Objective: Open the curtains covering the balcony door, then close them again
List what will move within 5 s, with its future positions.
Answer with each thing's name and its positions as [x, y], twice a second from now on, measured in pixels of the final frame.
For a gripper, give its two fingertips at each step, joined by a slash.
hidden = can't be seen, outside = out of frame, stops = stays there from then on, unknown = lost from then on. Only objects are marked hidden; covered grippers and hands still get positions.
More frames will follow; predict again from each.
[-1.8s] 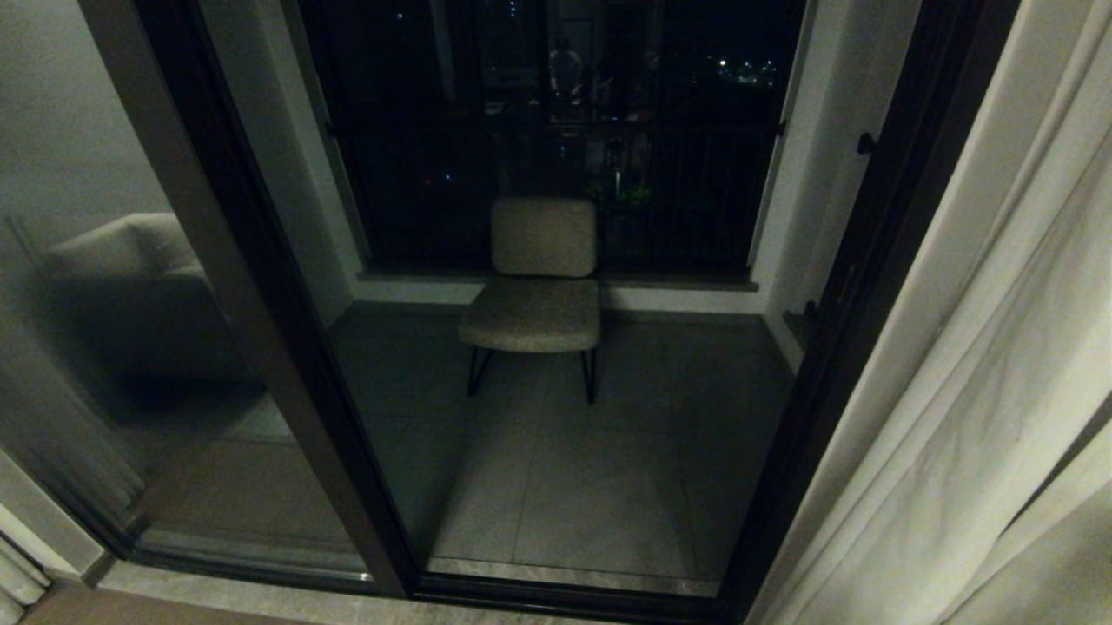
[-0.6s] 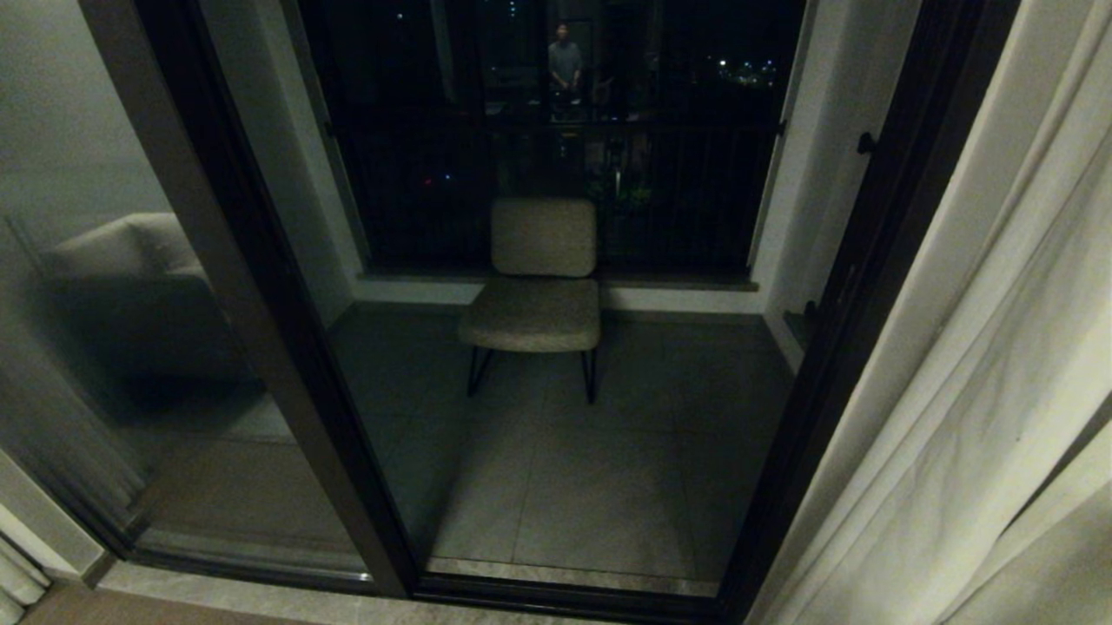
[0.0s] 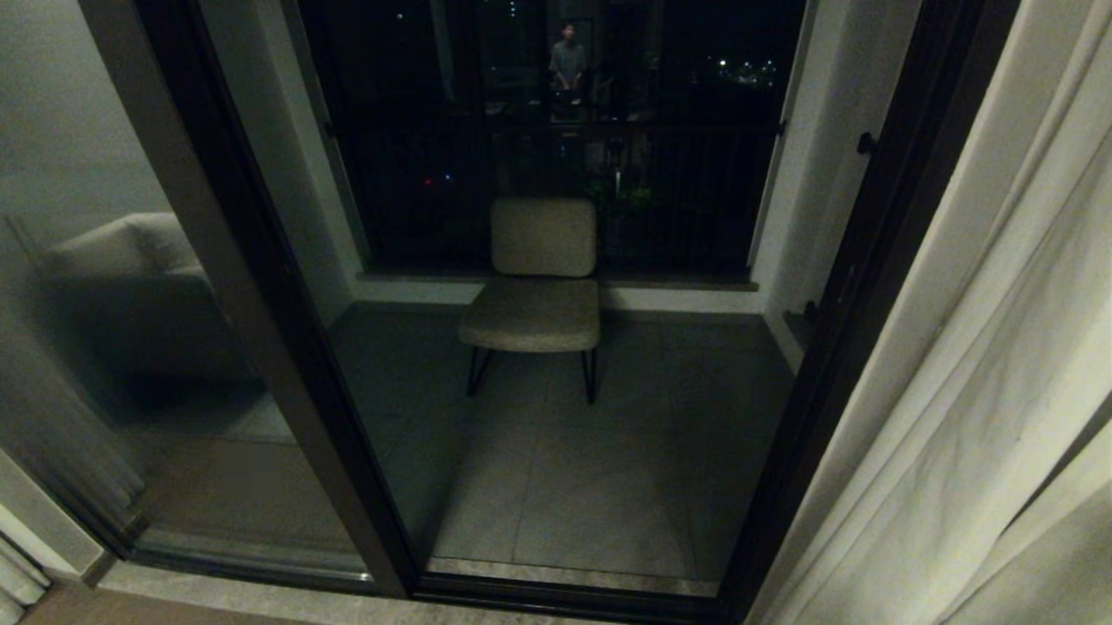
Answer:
robot gripper: outside outside outside outside outside outside [1048, 207]/[1086, 203] [1048, 194]/[1086, 190] [1054, 176]/[1079, 174] [1055, 163]/[1064, 161] [1046, 163]/[1053, 159]

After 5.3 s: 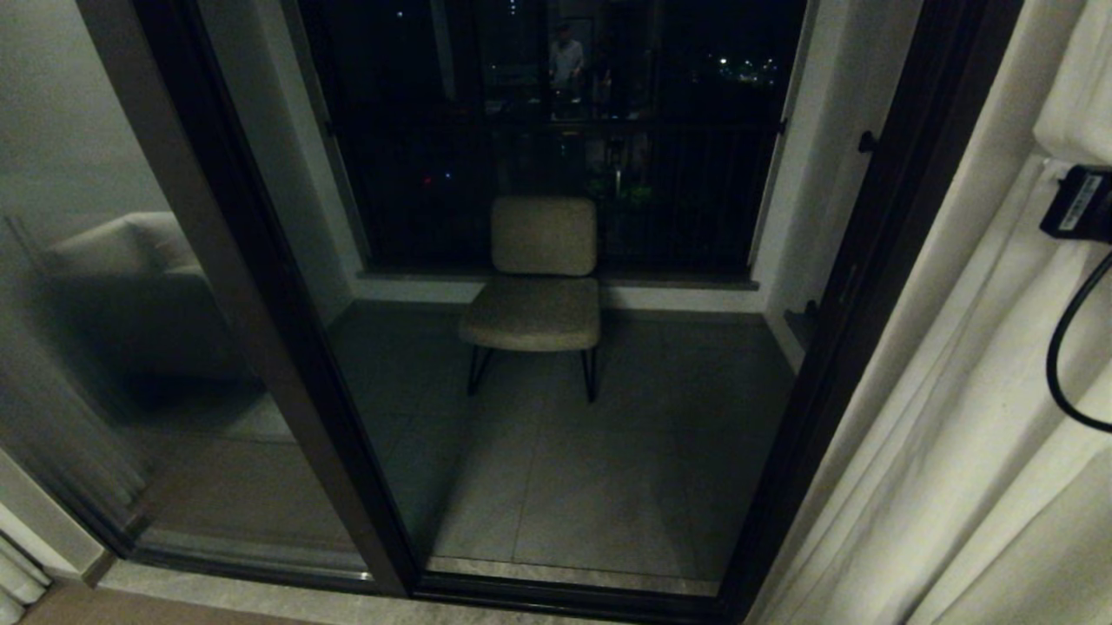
white sheer curtain: [994, 406] [994, 405] [993, 404] [992, 403] [991, 401] [996, 407] [997, 401] [996, 391] [988, 375] [977, 369] [966, 368]
robot gripper: [1044, 165]/[1051, 161] [1028, 180]/[1035, 175] [1024, 186]/[1031, 181] [1020, 192]/[1027, 187] [1015, 193]/[1022, 187] [1018, 193]/[1024, 187] [1007, 187]/[1014, 182] [993, 179]/[1000, 174] [957, 171]/[964, 166] [950, 166]/[957, 161] [946, 165]/[953, 160]

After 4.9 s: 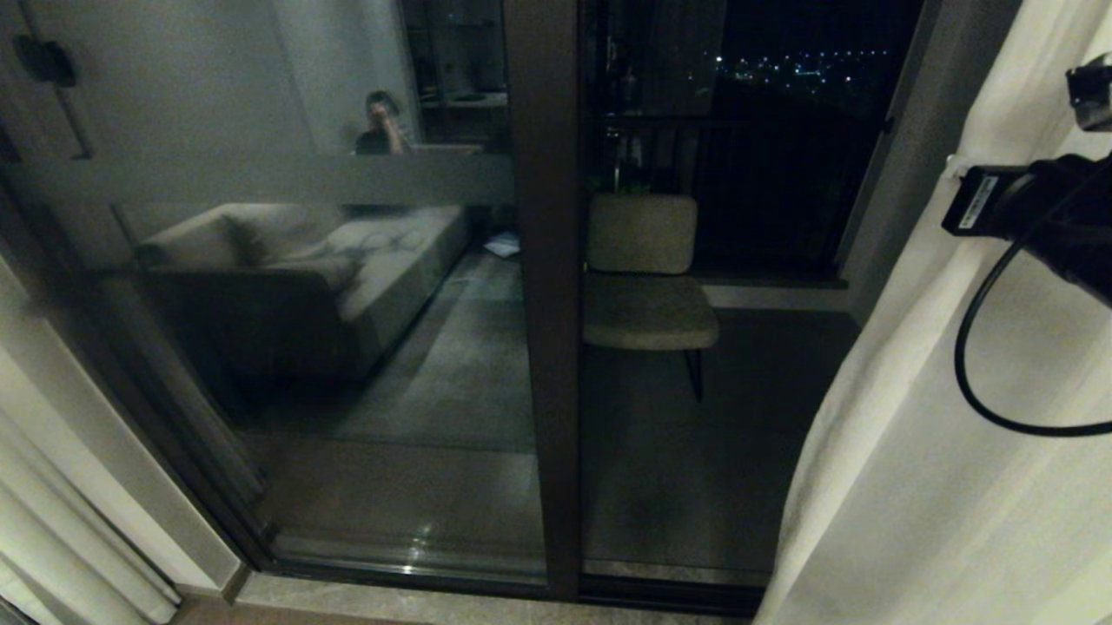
white sheer curtain: [968, 368] [955, 367] [952, 371] [955, 365] [952, 365] [943, 369] [933, 350] [916, 334] [898, 325] [877, 323] [872, 324]
robot gripper: [947, 165]/[954, 160] [942, 165]/[949, 160] [943, 165]/[950, 160] [943, 165]/[950, 160] [937, 163]/[943, 158] [912, 145]/[919, 140] [857, 134]/[864, 129] [773, 140]/[780, 135] [710, 148]/[717, 143] [666, 159]/[673, 153] [659, 162]/[666, 157]

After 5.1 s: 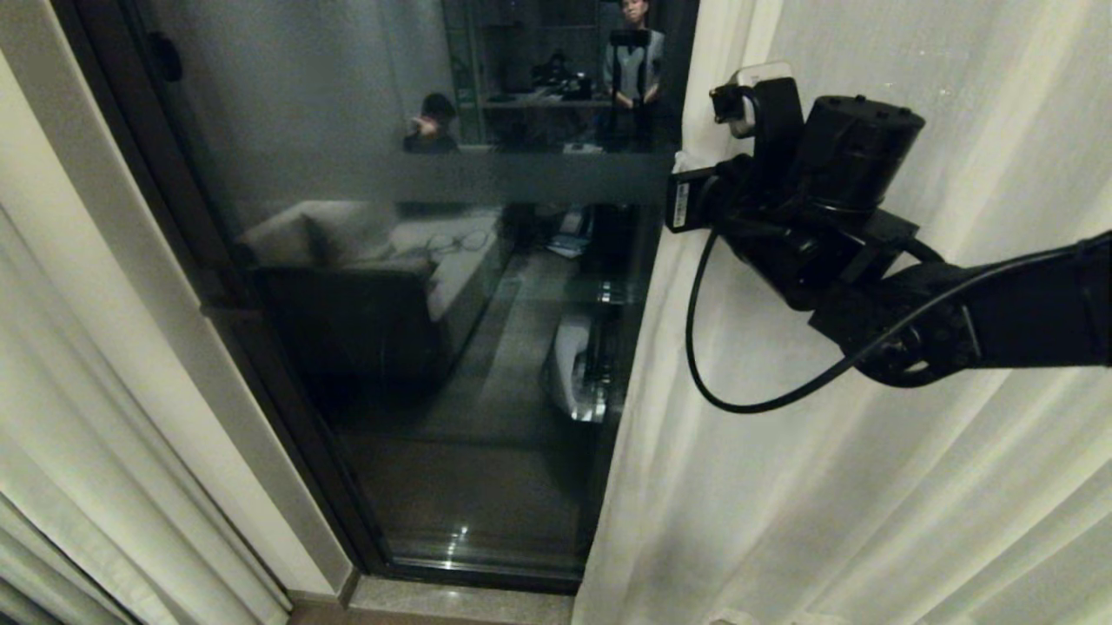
white sheer curtain: [876, 326] [896, 327] [907, 328] [917, 333] [928, 337] stops
robot gripper: [672, 160]/[679, 154] [703, 158]/[713, 152] [710, 156]/[720, 148] [714, 154]/[723, 142] [791, 179]/[800, 166] [904, 219]/[914, 204] outside outside outside outside outside

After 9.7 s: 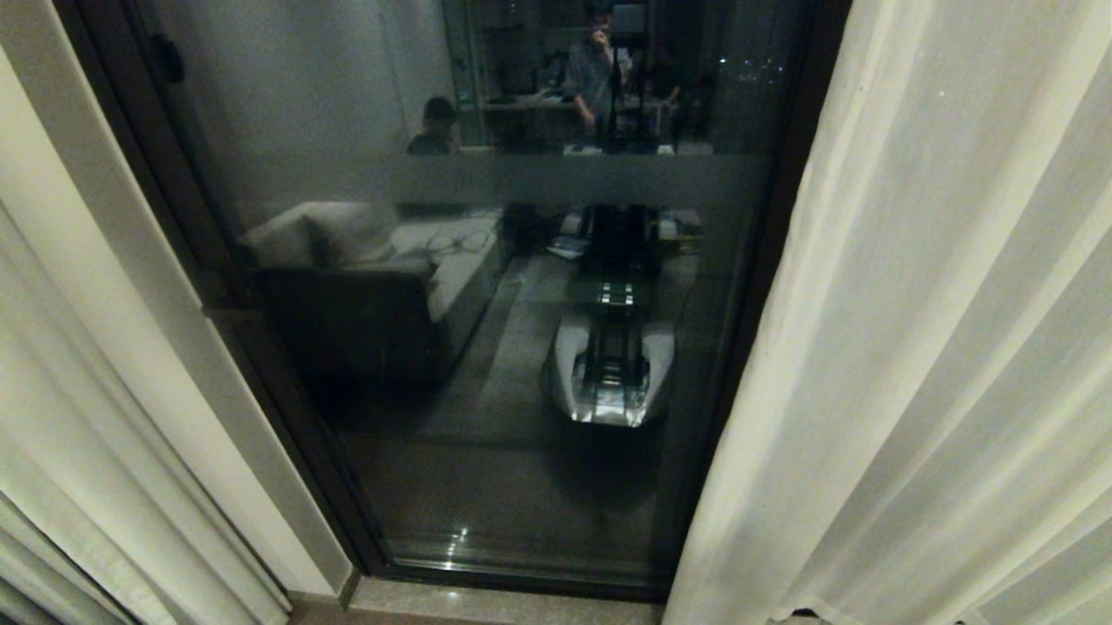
white sheer curtain: [937, 340] [937, 340] [940, 342] [966, 362] [991, 396] [1006, 436] [1014, 465] [1018, 474] [1019, 481] [1027, 516] [1036, 535]

